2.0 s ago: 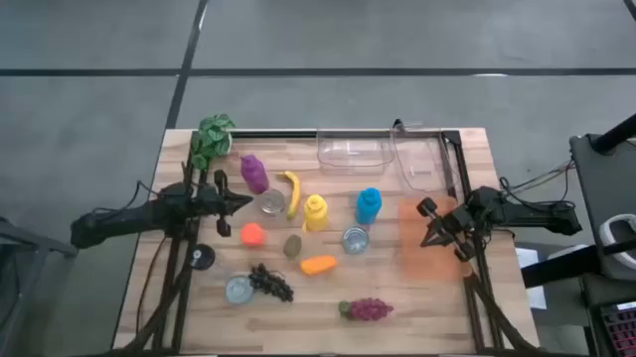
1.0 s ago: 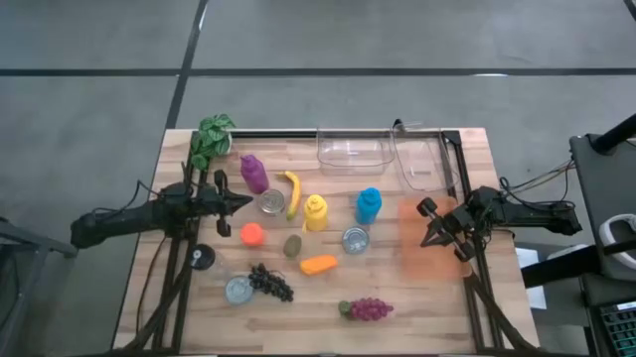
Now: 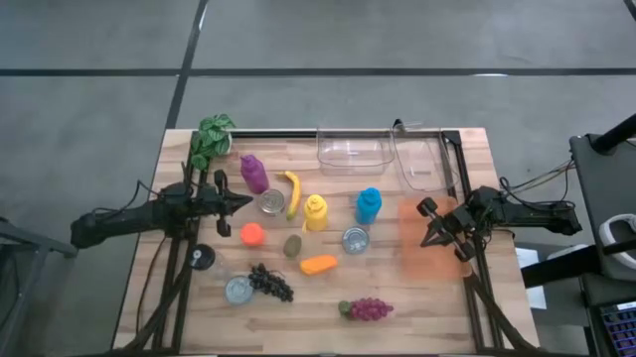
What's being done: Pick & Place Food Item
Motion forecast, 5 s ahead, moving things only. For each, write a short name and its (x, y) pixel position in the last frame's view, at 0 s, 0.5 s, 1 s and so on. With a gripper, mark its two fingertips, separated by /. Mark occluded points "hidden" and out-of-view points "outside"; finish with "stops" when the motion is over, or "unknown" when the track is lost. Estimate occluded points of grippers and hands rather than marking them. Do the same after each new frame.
robot's right gripper: (422, 246)/(422, 246) (437, 239)/(437, 239) (434, 212)/(434, 211) (402, 207)/(401, 207) (392, 209)/(391, 209) (388, 211)/(388, 209) (384, 219)/(381, 207) (375, 217)/(372, 202) (370, 203)/(369, 189) stops

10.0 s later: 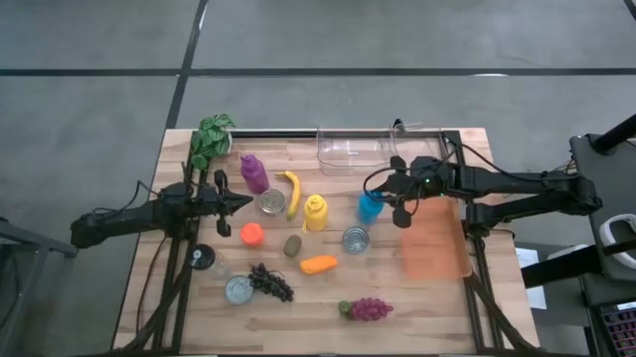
blue squeeze bottle: (371, 205) (384, 173) (404, 150) (424, 128) (422, 127) (425, 129) (425, 132) (426, 134) stops
robot's right gripper: (370, 197)/(370, 194) (385, 161)/(387, 157) (411, 116)/(414, 114) (431, 108)/(435, 107) (429, 107)/(432, 106) (429, 107)/(432, 107) (429, 108)/(432, 108) (425, 112)/(429, 111) stops

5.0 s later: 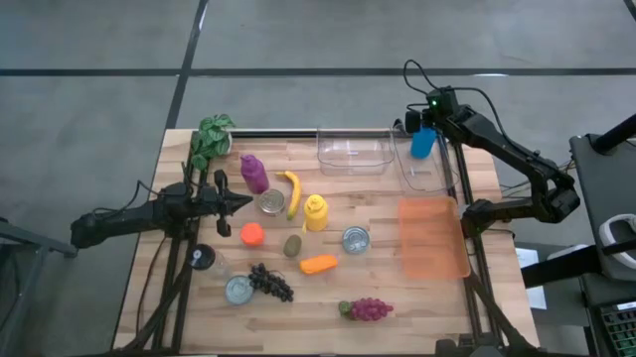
robot's right gripper: (426, 113)/(430, 113) (426, 114)/(430, 114) (426, 114)/(430, 114) (426, 114)/(430, 114) (424, 115)/(431, 114) (423, 115)/(432, 114) (422, 110)/(434, 109) (426, 110)/(435, 109) (408, 130)/(411, 128) (387, 183)/(388, 181) (386, 213)/(386, 211)

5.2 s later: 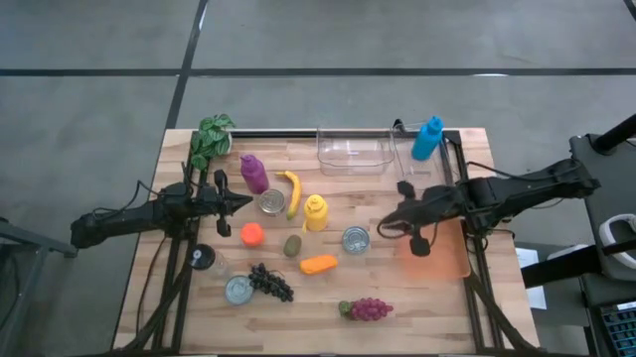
robot's left gripper: (253, 199)/(253, 200) (253, 199)/(253, 200) (252, 200)/(252, 201) (244, 202)/(244, 202) (252, 204)/(252, 204) (262, 213)/(262, 213) stops
robot's right gripper: (382, 229)/(382, 227) (375, 243)/(374, 241) (373, 252)/(372, 249) (372, 254)/(371, 251) (370, 269)/(369, 266) (369, 280)/(368, 278) (363, 281)/(362, 279) (361, 284)/(358, 277) stops

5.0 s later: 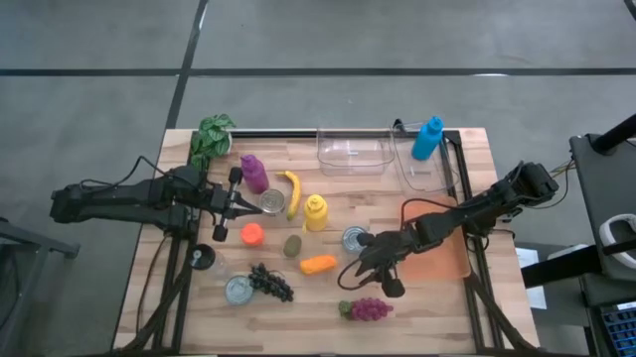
red grape bunch: (366, 309) (366, 309) (364, 315) (364, 320) (364, 324) stops
robot's right gripper: (360, 285)/(357, 278) (361, 294)/(356, 284) (357, 310)/(353, 303) (356, 312)/(353, 306) (361, 318)/(359, 314) (363, 319)/(359, 312) (368, 316)/(364, 308) (365, 317)/(362, 310) (362, 319)/(359, 313) (364, 321)/(362, 316) (365, 319)/(365, 318)

